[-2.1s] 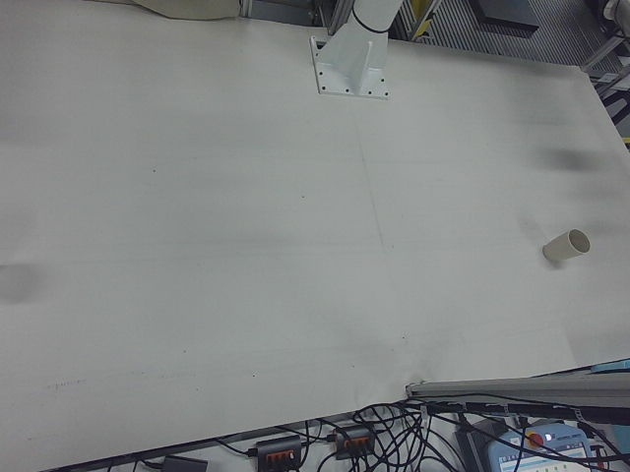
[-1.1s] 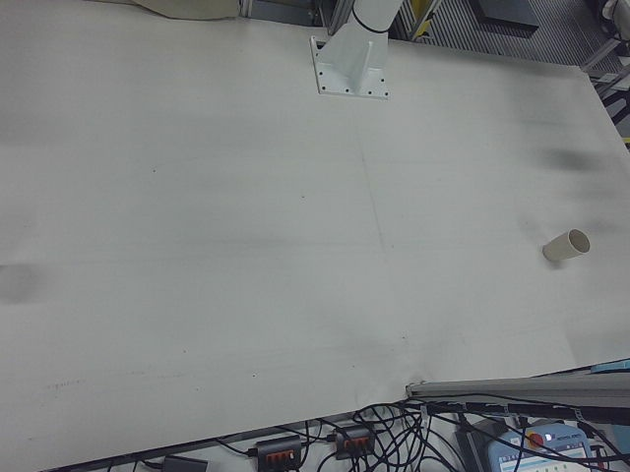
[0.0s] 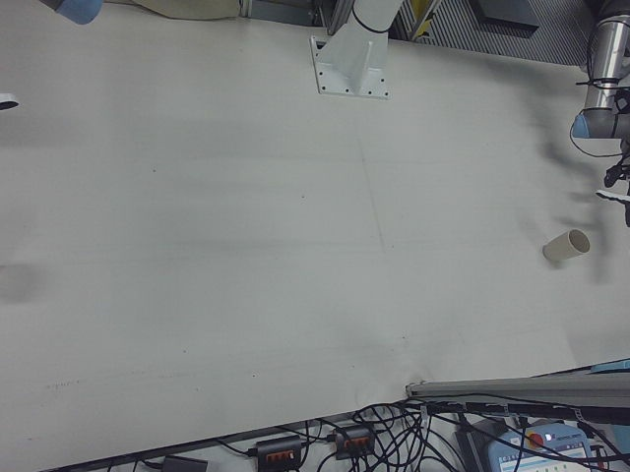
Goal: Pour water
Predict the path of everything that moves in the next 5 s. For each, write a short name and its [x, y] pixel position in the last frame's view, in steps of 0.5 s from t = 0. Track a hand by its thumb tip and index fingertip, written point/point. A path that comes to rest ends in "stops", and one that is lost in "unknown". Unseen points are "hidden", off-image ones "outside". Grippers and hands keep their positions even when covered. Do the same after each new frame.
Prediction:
beige paper cup: [566, 245] [566, 245] [566, 245] [566, 245] [566, 245] [566, 244] [567, 244] [568, 242] [571, 236] [577, 233] [582, 230]
left robot hand: [17, 102]/[0, 172] [16, 103]/[0, 173] [16, 105]/[0, 174] [13, 107]/[0, 177] [8, 111]/[0, 181] [5, 113]/[0, 183] outside outside outside outside outside
right robot hand: [597, 192]/[628, 256] [578, 201]/[613, 267] [560, 211]/[595, 278] [551, 217]/[581, 279] [549, 219]/[570, 270] [549, 223]/[564, 264] [550, 229]/[563, 259] [551, 233]/[564, 255] [552, 227]/[567, 251] [560, 224]/[573, 248] [567, 220]/[579, 245]

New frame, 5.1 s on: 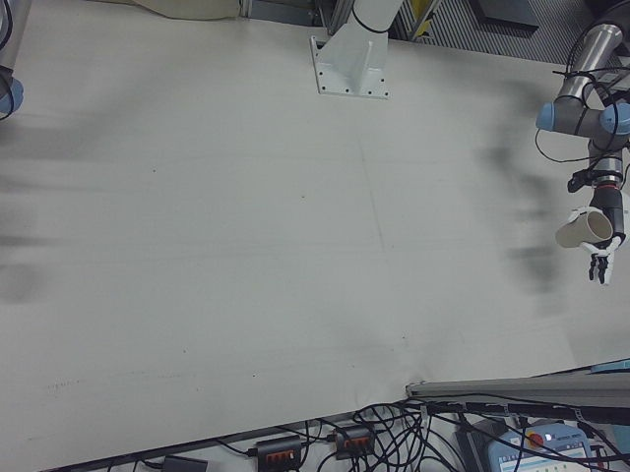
beige paper cup: [584, 229] [584, 229] [585, 230] [586, 232] [571, 230] [556, 229] [512, 226] [442, 222] [402, 218] [395, 217] [389, 215]
white plastic jar: hidden hidden hidden hidden hidden hidden hidden hidden [263, 201] [304, 205] [344, 209]
left robot hand: outside outside [9, 241]/[0, 317] [4, 256]/[0, 310] outside outside outside outside [248, 187]/[265, 242] [292, 191]/[308, 245] [337, 196]/[351, 247]
right robot hand: [569, 219]/[581, 244] [570, 219]/[581, 244] [571, 220]/[582, 244] [571, 222]/[583, 246] [556, 220]/[567, 244] [541, 218]/[552, 243] [496, 214]/[504, 239] [425, 209]/[428, 234] [385, 204]/[386, 231] [379, 202]/[379, 232] [374, 199]/[372, 233]

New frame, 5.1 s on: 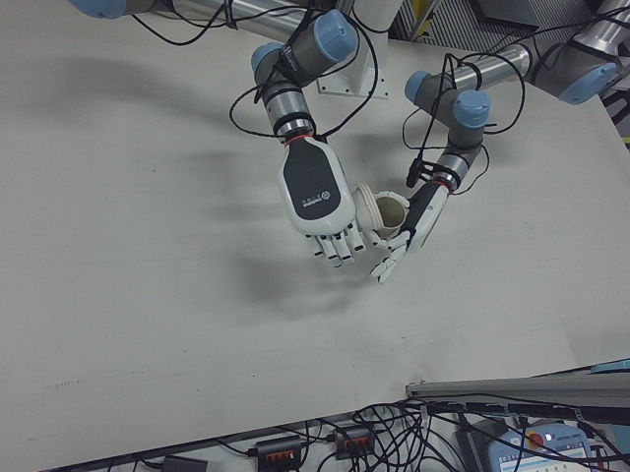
beige paper cup: [387, 214] [442, 229] [497, 243] [550, 257] [566, 257] [574, 257] stops
right robot hand: [372, 199]/[370, 233] [426, 216]/[429, 246] [479, 232]/[488, 259] [531, 249]/[545, 271] [548, 249]/[561, 270] [557, 246]/[574, 276] [555, 238]/[584, 289] [554, 232]/[593, 301] outside outside outside

